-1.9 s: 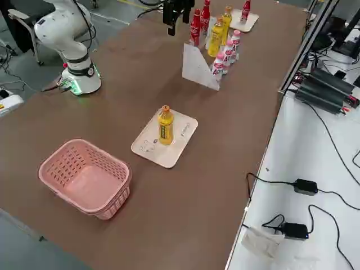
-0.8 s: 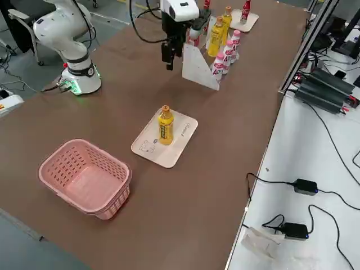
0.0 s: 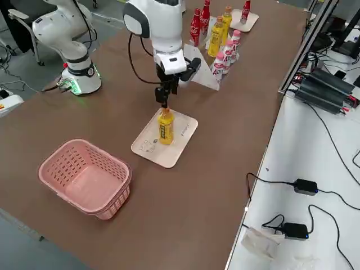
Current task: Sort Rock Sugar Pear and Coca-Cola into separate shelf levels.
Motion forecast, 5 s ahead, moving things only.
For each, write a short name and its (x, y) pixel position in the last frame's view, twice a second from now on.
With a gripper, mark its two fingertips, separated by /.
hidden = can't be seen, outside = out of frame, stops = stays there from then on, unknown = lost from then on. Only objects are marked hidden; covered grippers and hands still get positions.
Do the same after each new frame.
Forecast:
yellow pear drink bottle: (165, 126) (165, 126) (165, 126) (165, 126) (165, 126) (165, 126) (170, 112) (175, 98) (184, 74) (199, 35) (204, 28)
red Coca-Cola bottle: (245, 11) (245, 11) (245, 11) (245, 11) (245, 11) (245, 11) (246, 7) (247, 3) (247, 1) hidden hidden
black robot gripper: (164, 107)/(174, 94) (163, 112)/(173, 99) (162, 116)/(171, 104) (161, 119)/(170, 108) (161, 117)/(168, 108) (162, 114)/(166, 109) (168, 98)/(172, 92) (173, 82)/(177, 76) (183, 56)/(187, 50) (198, 14)/(202, 10) (204, 8)/(208, 4)

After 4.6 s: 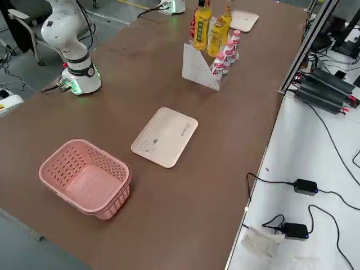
yellow pear drink bottle: (201, 27) (205, 28) (209, 30) (209, 35) (209, 39) (210, 43) (211, 48) stops
black robot gripper: (201, 6)/(205, 2) (205, 9)/(209, 4) (209, 12)/(213, 7) (210, 17)/(214, 12) (210, 23)/(215, 17) (211, 28)/(215, 22) (212, 34)/(216, 28) (212, 42)/(218, 34) (213, 51)/(220, 42) (213, 61)/(222, 49) (200, 56)/(212, 44)

